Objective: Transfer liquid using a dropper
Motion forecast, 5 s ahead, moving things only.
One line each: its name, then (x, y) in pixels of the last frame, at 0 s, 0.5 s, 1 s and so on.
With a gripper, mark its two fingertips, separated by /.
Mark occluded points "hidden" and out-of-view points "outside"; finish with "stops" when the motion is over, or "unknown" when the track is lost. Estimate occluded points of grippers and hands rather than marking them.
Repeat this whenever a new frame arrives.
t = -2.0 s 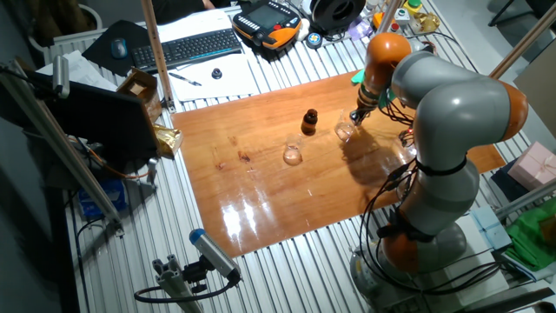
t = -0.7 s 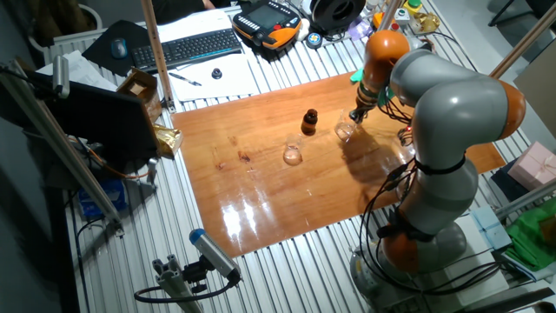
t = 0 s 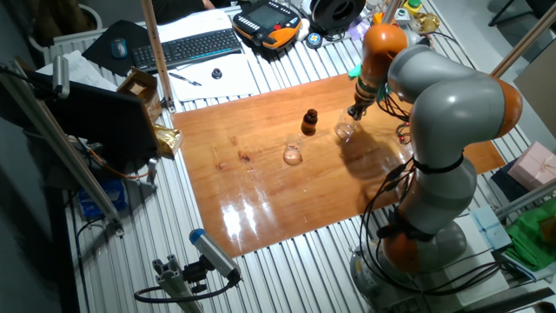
glass dropper with red bulb: (350, 123) (349, 118) (350, 112) stops
gripper: (354, 117)/(354, 117) (353, 113)/(353, 112) (354, 106)/(355, 106) stops

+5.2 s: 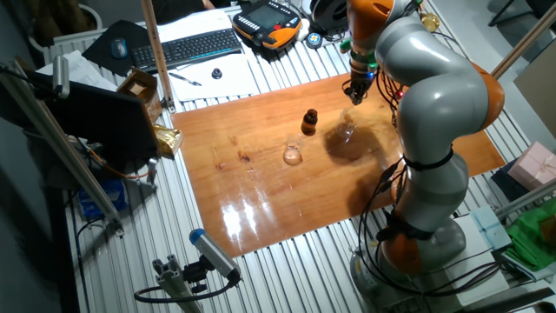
glass dropper with red bulb: (350, 108) (350, 108) (349, 108) (343, 107) (335, 110) (324, 114) (318, 121) (313, 126) (309, 130) (305, 136) (302, 140)
gripper: (354, 103)/(355, 102) (354, 102)/(355, 102) (355, 102)/(355, 102) (349, 101)/(349, 101) (339, 104)/(340, 104) (328, 109)/(329, 109) (322, 116)/(322, 116) (317, 121)/(318, 121) (314, 125)/(315, 125) (310, 130)/(311, 130) (306, 136)/(306, 136)

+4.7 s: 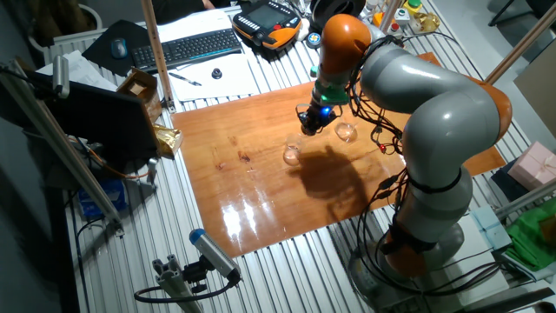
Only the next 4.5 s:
glass dropper with red bulb: (304, 138) (301, 142) (298, 145) (296, 147) (295, 148) (296, 149) stops
gripper: (309, 132)/(309, 132) (304, 139)/(304, 139) (302, 141)/(302, 141) (300, 142)/(300, 142) (299, 143)/(300, 143) (298, 143)/(300, 143) (296, 143)/(303, 143) (297, 139)/(305, 138) (308, 128)/(308, 128) (320, 121)/(320, 121)

